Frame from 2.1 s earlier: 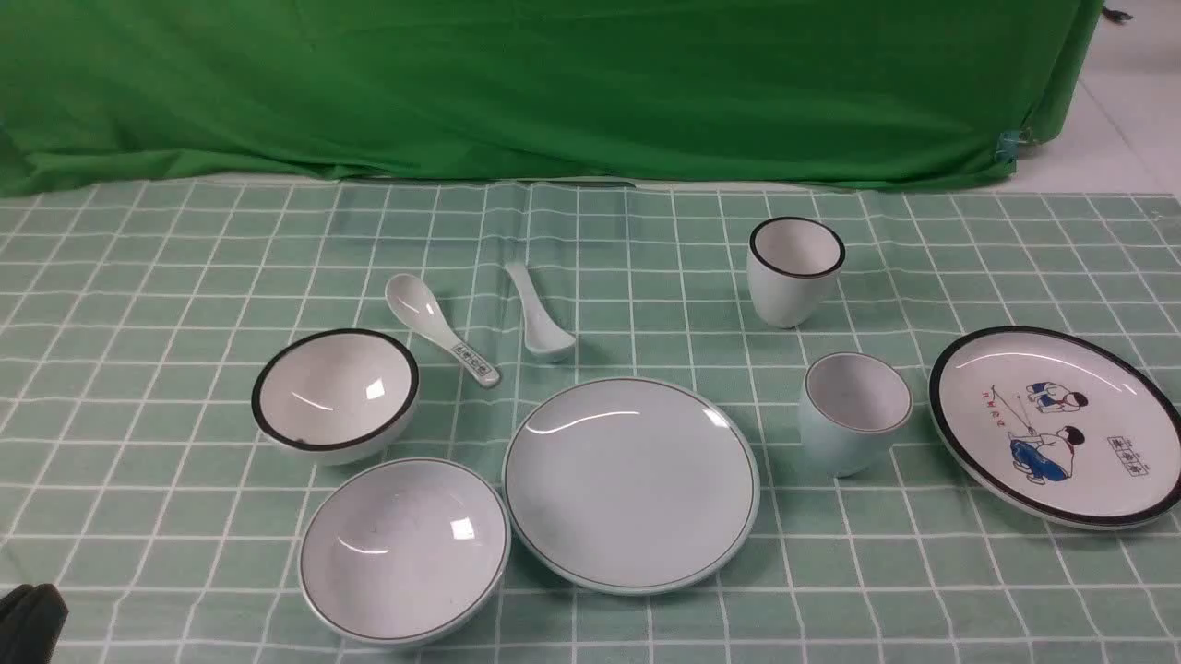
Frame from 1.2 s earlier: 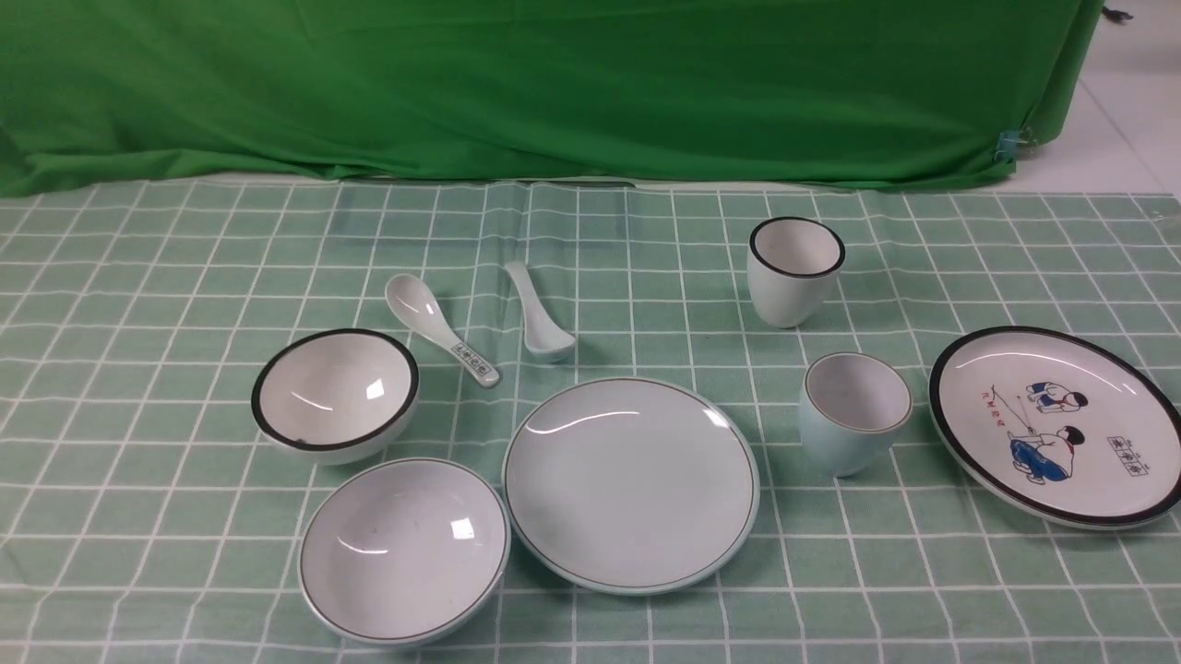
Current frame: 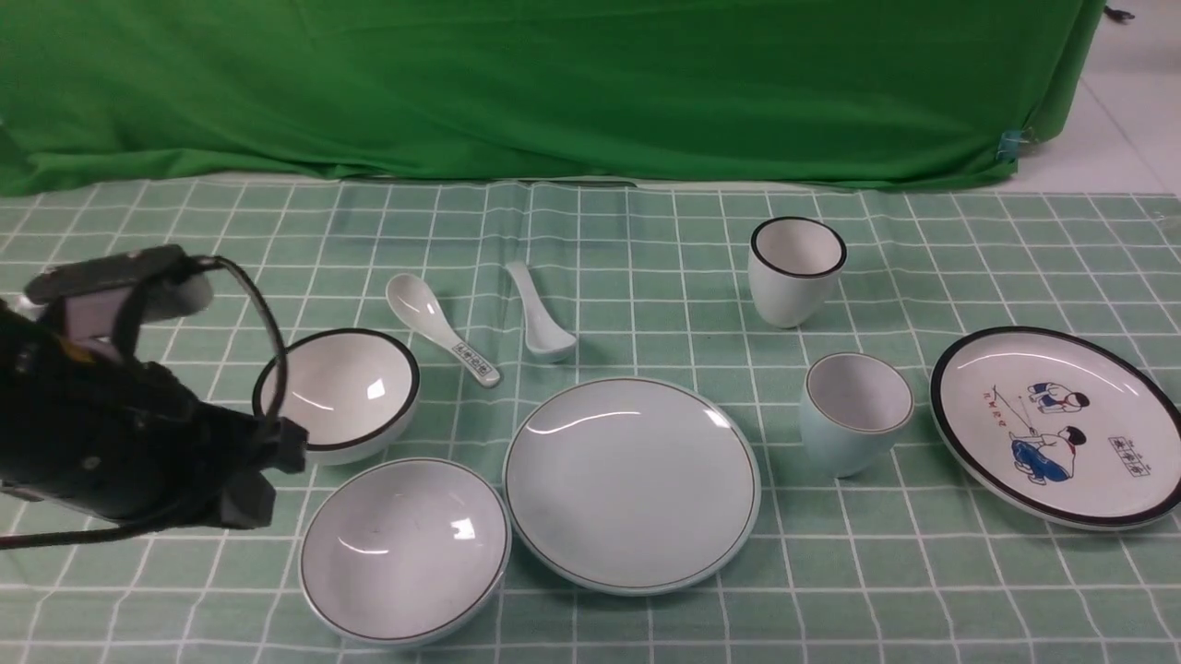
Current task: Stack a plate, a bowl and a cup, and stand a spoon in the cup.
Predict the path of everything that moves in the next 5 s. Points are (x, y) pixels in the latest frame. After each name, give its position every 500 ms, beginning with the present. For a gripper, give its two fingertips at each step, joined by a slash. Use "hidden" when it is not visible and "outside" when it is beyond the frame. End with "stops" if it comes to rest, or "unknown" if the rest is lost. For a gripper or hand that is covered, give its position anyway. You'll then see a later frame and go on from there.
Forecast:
pale blue bowl: (404, 552) (404, 552) (406, 548) (492, 482) (595, 443) (603, 457) (617, 461) (629, 463) stops
pale blue cup: (854, 413) (854, 413) (854, 413) (854, 413) (854, 413) (858, 372) (833, 283) (765, 284) (699, 349) (647, 412) (637, 424)
robot's left gripper: (254, 504)/(255, 504) (303, 493)/(324, 497) (322, 556)/(359, 557) (381, 448)/(387, 449) (531, 448)/(537, 448) (529, 452)/(555, 453) (529, 451)/(583, 449) (528, 459)/(574, 462) (357, 336)/(369, 335) (348, 348)/(350, 347) (352, 347)/(354, 347)
robot's right gripper: outside (1168, 483)/(1173, 482) (1101, 452)/(1117, 449) (961, 345)/(1010, 339) (871, 372)/(929, 365) (878, 384)/(889, 382) (888, 200)/(901, 198) (840, 221)/(852, 219) (704, 362)/(715, 358) (657, 385)/(674, 379) (651, 389)/(683, 380)

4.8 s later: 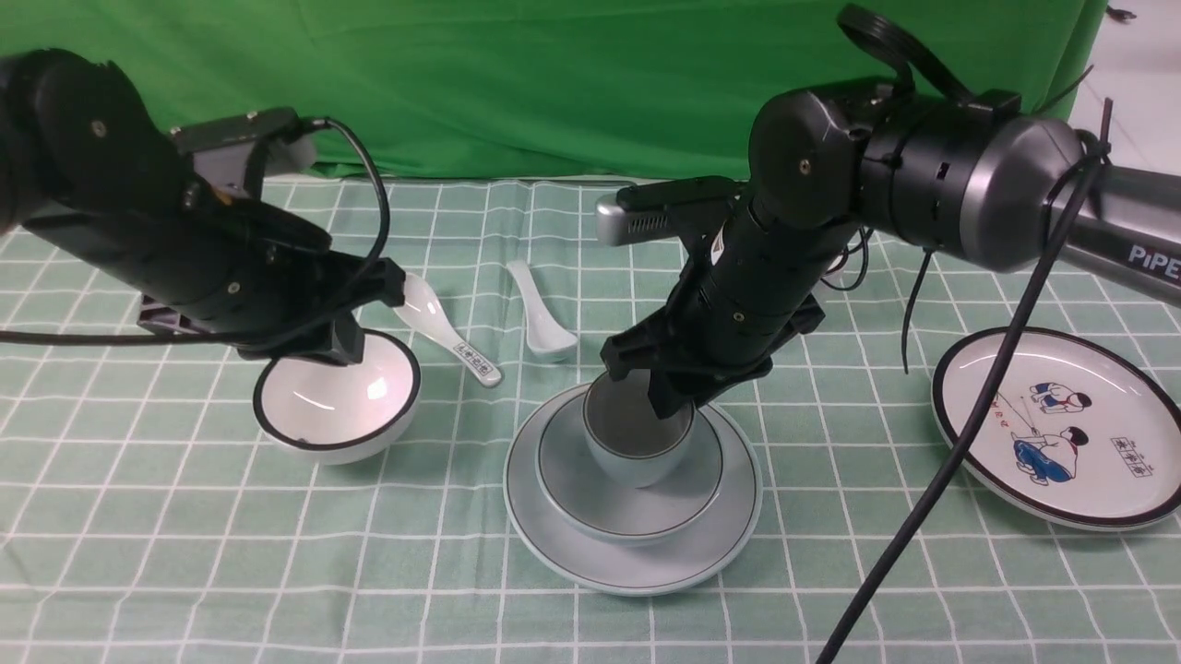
plain pale ceramic spoon: (539, 314) (539, 314) (539, 314) (528, 298) (517, 283) (506, 267) (537, 276) (568, 284) (666, 301) (664, 354) (655, 374)
robot's left gripper: (350, 348)/(352, 347) (376, 320)/(377, 320) (506, 224)/(524, 220) (512, 274)/(561, 268) (524, 284)/(556, 284) (527, 209)/(541, 210) (519, 130)/(535, 131) (618, 204)/(635, 208) (704, 241)/(720, 247) (704, 296)/(719, 302) (698, 304)/(724, 317)
robot's right gripper: (648, 387)/(679, 378) (680, 312)/(733, 294) (907, 103)/(928, 94) (972, 49)/(1000, 38) (958, 118)/(988, 104) (957, 118)/(989, 104) (965, 105)/(1000, 90) (980, 67)/(1018, 51) (979, 67)/(1018, 51) (975, 60)/(1016, 43) (972, 55)/(1014, 37)

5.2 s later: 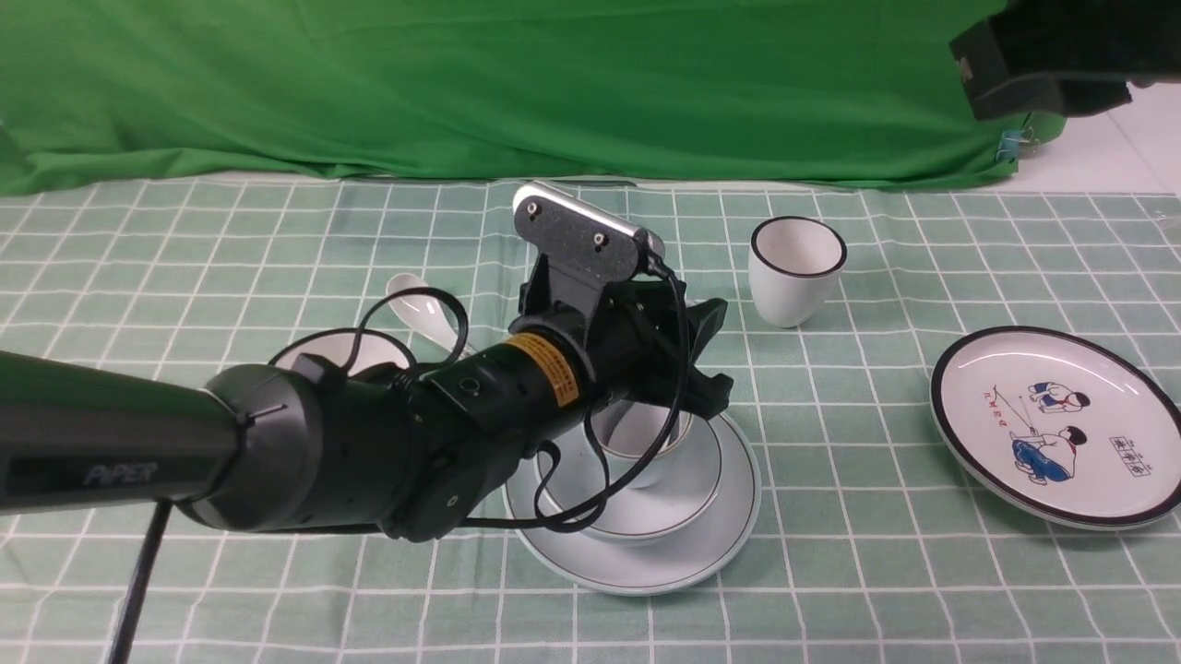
robot's left gripper: (694, 301)/(728, 318) (609, 294)/(617, 298) (376, 395)/(376, 396) (232, 532)/(233, 533) (228, 526)/(229, 527) (147, 533)/(149, 534) (37, 590)/(40, 591) (43, 601)/(46, 601) (42, 601)/(44, 601) (29, 599)/(32, 600) (29, 599)/(32, 600)
robot's right gripper: (972, 55)/(1014, 37) outside outside outside outside outside outside outside outside outside outside

